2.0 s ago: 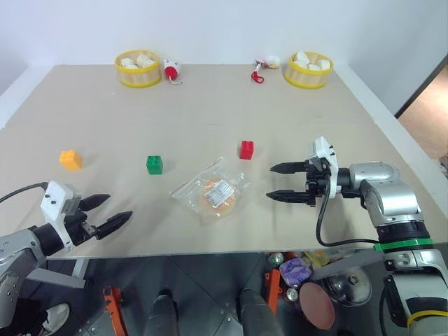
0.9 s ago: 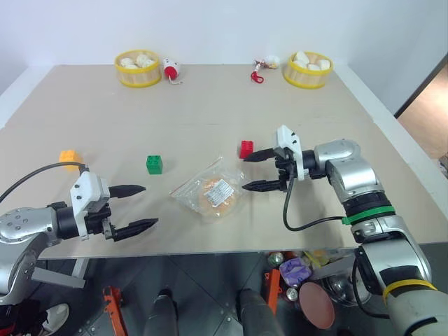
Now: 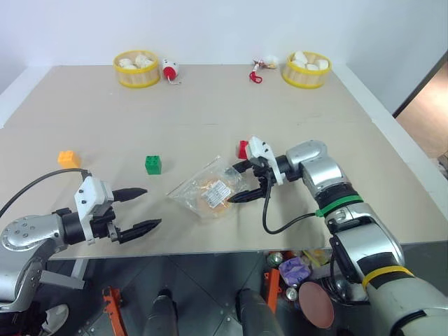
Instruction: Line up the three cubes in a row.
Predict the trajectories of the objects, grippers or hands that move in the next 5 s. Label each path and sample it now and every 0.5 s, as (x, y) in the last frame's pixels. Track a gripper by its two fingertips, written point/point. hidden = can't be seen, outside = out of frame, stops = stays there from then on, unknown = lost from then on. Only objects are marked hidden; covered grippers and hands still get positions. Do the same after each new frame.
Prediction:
bun in clear plastic bag: (209, 190) (204, 193) (205, 190) (251, 158) (314, 121) (324, 122) (328, 125) (333, 127) stops
left gripper: (148, 190)/(162, 220) (148, 190)/(163, 218) (152, 187)/(167, 215) (168, 176)/(185, 202) (184, 166)/(201, 190) (184, 168)/(201, 193) (177, 171)/(195, 195) stops
right gripper: (225, 172)/(227, 200) (219, 178)/(218, 208) (218, 183)/(218, 196) (260, 162)/(260, 166) (314, 130)/(312, 134) (315, 120)/(305, 126) (307, 91)/(280, 102) (278, 127)/(257, 144) (272, 148)/(253, 165) (263, 154)/(243, 167) (258, 148)/(240, 160)

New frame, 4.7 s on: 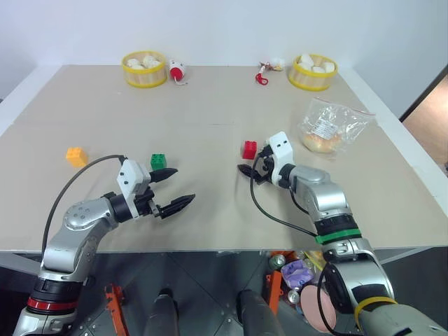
red toy brick: (249, 150) (252, 148) (255, 146) (251, 135) (247, 171) (246, 185) (247, 187) (247, 189) (246, 192) (248, 195) (243, 195)
left gripper: (178, 170)/(196, 195) (178, 170)/(196, 196) (177, 171)/(196, 196) (165, 175)/(183, 200) (162, 176)/(175, 205) (165, 188)/(174, 217) (169, 196)/(176, 224) (174, 192)/(181, 220) stops
right gripper: (258, 153)/(237, 165) (259, 146)/(242, 157) (260, 139)/(246, 149) (258, 134)/(242, 143) (252, 167)/(240, 182) (251, 179)/(241, 196) (251, 182)/(243, 199) (251, 183)/(242, 200) (251, 186)/(241, 204) (252, 189)/(241, 207) (248, 189)/(237, 206)

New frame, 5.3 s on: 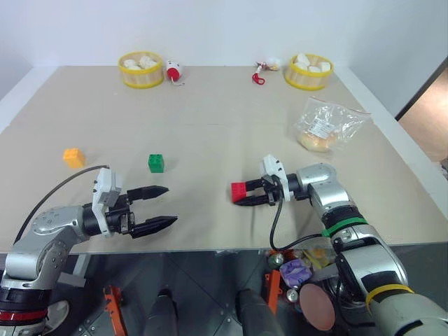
bun in clear plastic bag: (329, 125) (327, 125) (323, 124) (330, 125) (338, 127) (341, 128) (344, 129) (346, 129) stops
red toy brick: (239, 192) (238, 192) (237, 190) (238, 193) (244, 195) (246, 194) (248, 194) stops
green toy brick: (156, 163) (155, 163) (156, 162) (156, 163) (161, 162) (164, 161) (168, 161) (169, 160) (168, 159) (172, 166) (192, 193)
yellow toy brick: (74, 158) (74, 158) (76, 156) (73, 158) (80, 155) (84, 153) (88, 151) stops
left gripper: (169, 189)/(178, 218) (166, 192)/(175, 220) (165, 188)/(175, 217) (152, 180)/(170, 202) (137, 185)/(162, 194) (145, 177)/(169, 184) (152, 170)/(177, 173) (160, 164)/(183, 167) (159, 162)/(174, 165) (164, 168)/(179, 173) (186, 190)/(198, 203)
right gripper: (244, 186)/(234, 203) (237, 183)/(233, 210) (243, 181)/(244, 208) (258, 146)/(259, 176) (237, 119)/(230, 151) (235, 117)/(228, 150) (234, 116)/(226, 148) (233, 114)/(225, 147) (233, 114)/(226, 146) (237, 127)/(234, 160) (251, 155)/(256, 192)

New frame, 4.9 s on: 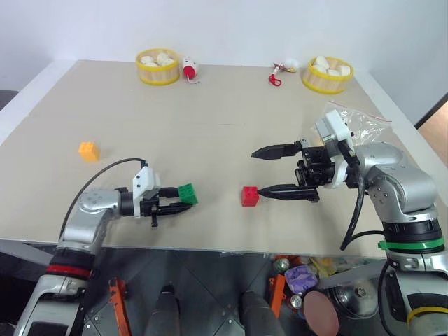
green toy brick: (188, 195) (209, 188) (206, 200) (206, 200) (208, 194) stops
left gripper: (182, 191)/(194, 204) (204, 185)/(214, 199) (200, 195)/(209, 210) (201, 195)/(209, 210) (204, 189)/(212, 204) (203, 190)/(211, 205) (209, 185)/(211, 210) (190, 185)/(189, 214) (138, 174)/(156, 193) (88, 173)/(118, 178) (76, 165)/(107, 166)
right gripper: (251, 155)/(257, 192) (252, 155)/(255, 192) (262, 164)/(263, 199) (267, 165)/(267, 198) (266, 165)/(266, 198) (264, 163)/(264, 197) (264, 161)/(263, 196) (262, 156)/(262, 190) (237, 118)/(226, 149) (219, 114)/(204, 142) (215, 115)/(199, 143)

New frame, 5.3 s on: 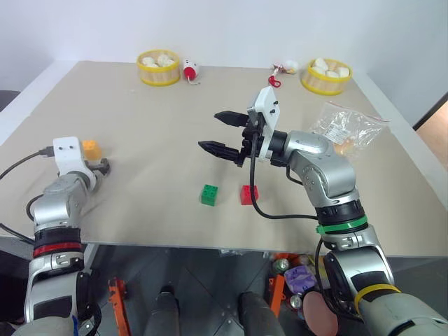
yellow toy brick: (91, 150) (94, 149) (96, 148) (119, 155) (147, 164) (164, 181) (176, 191) (177, 195) (174, 196) stops
left gripper: (74, 158)/(105, 160) (84, 150)/(114, 153) (89, 147)/(113, 149) (111, 154)/(131, 159) (139, 162)/(158, 171) (159, 175)/(173, 190) (171, 183)/(183, 201) (173, 187)/(185, 205) (170, 188)/(181, 207) (172, 187)/(179, 210) (164, 184)/(164, 213)
right gripper: (214, 116)/(198, 143) (215, 116)/(199, 143) (217, 116)/(201, 143) (227, 127)/(216, 156) (239, 141)/(233, 172) (242, 142)/(236, 176) (246, 144)/(240, 178) (250, 148)/(244, 182) (253, 158)/(249, 191) (253, 159)/(249, 192) (258, 157)/(254, 190)

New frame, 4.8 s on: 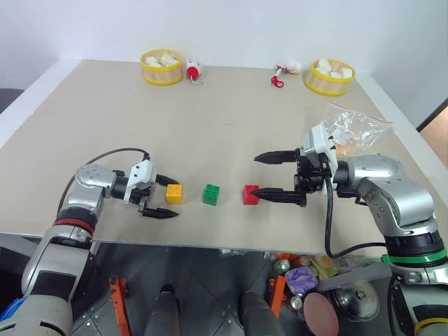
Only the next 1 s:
left gripper: (179, 184)/(179, 214) (141, 183)/(141, 211) (99, 158)/(124, 168)
right gripper: (253, 159)/(250, 192) (264, 155)/(261, 188) (288, 141)/(269, 161)

